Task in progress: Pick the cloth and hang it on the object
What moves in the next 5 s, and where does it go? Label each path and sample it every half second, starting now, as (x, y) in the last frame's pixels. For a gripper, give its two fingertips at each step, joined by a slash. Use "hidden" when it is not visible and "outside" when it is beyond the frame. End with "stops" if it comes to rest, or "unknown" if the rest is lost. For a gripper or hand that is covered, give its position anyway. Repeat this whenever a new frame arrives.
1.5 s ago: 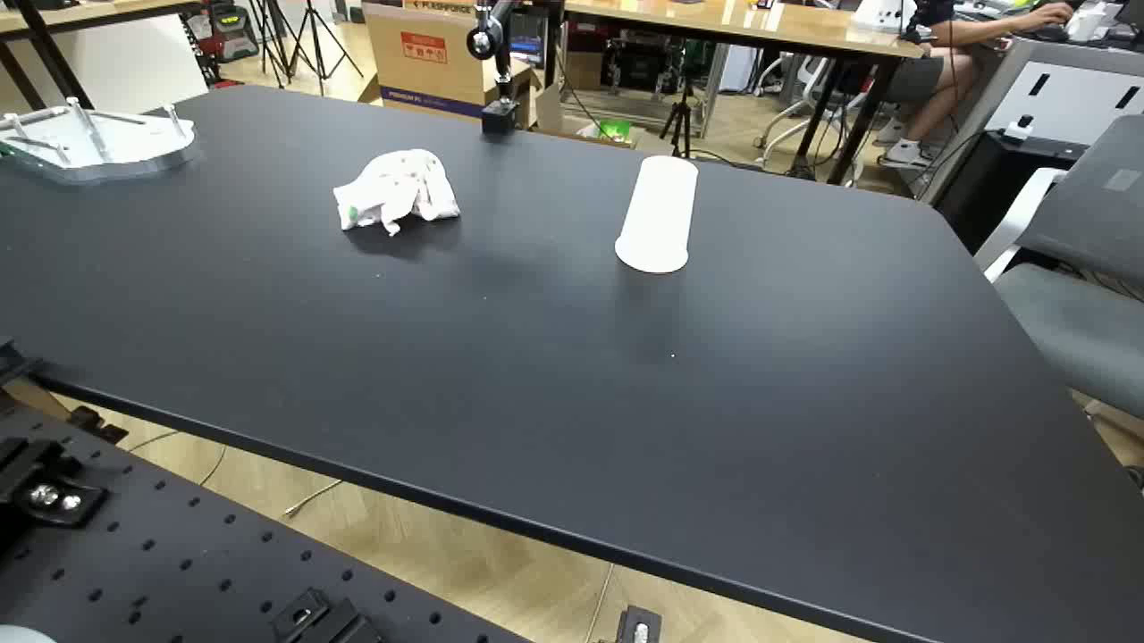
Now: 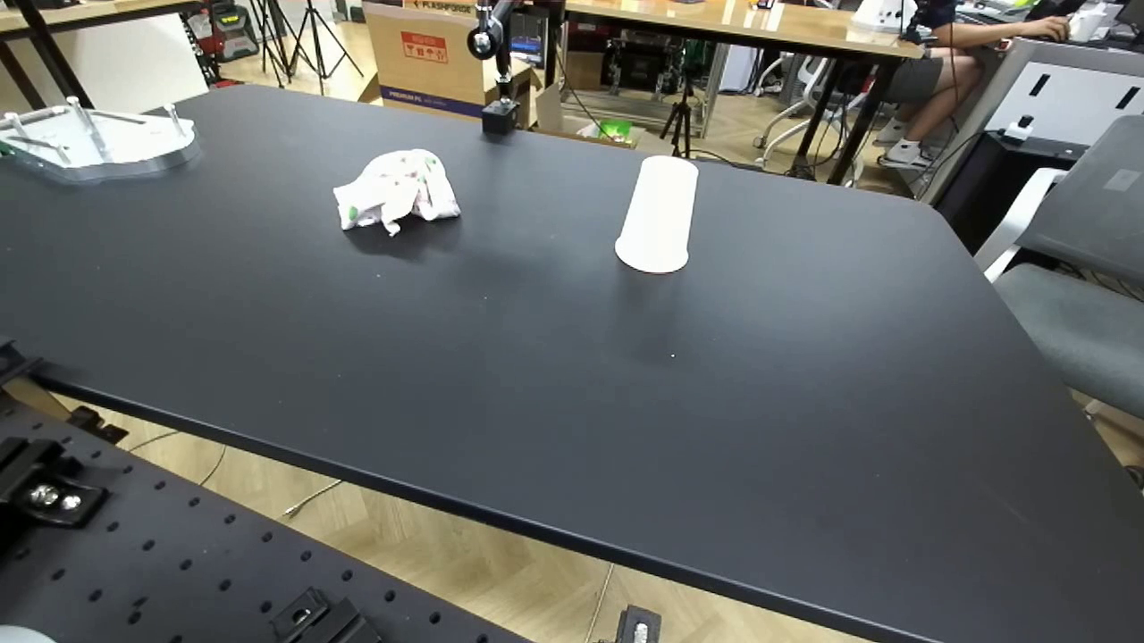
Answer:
white patterned cloth: (397, 189) (397, 189) (397, 189) (397, 189) (397, 190) (397, 191) (398, 191) (398, 185) (366, 129) (397, 18) hidden
gripper: outside (411, 28)/(335, 40) (416, 89)/(348, 93) (414, 120)/(348, 124) (414, 145)/(351, 145) (406, 183)/(361, 176) (389, 182)/(375, 178) (391, 176)/(389, 176) (363, 97)/(361, 97) outside outside

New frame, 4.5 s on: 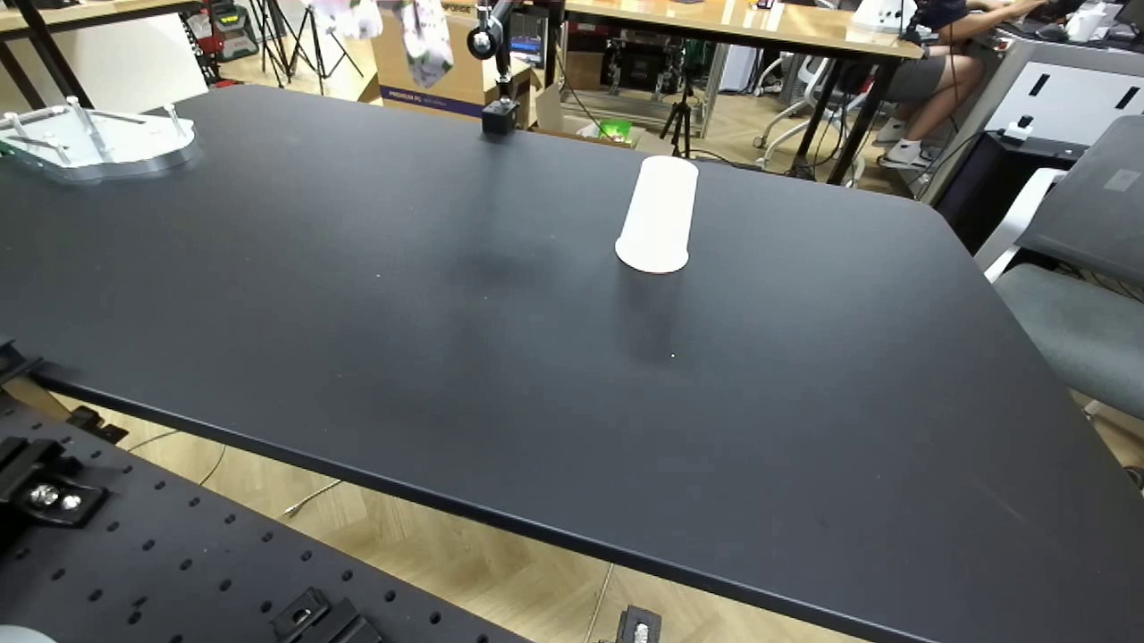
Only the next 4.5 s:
white patterned cloth: (397, 18) hidden (486, 0) (479, 6) (471, 13) (466, 18) (464, 25) (465, 34) (471, 58) (474, 73)

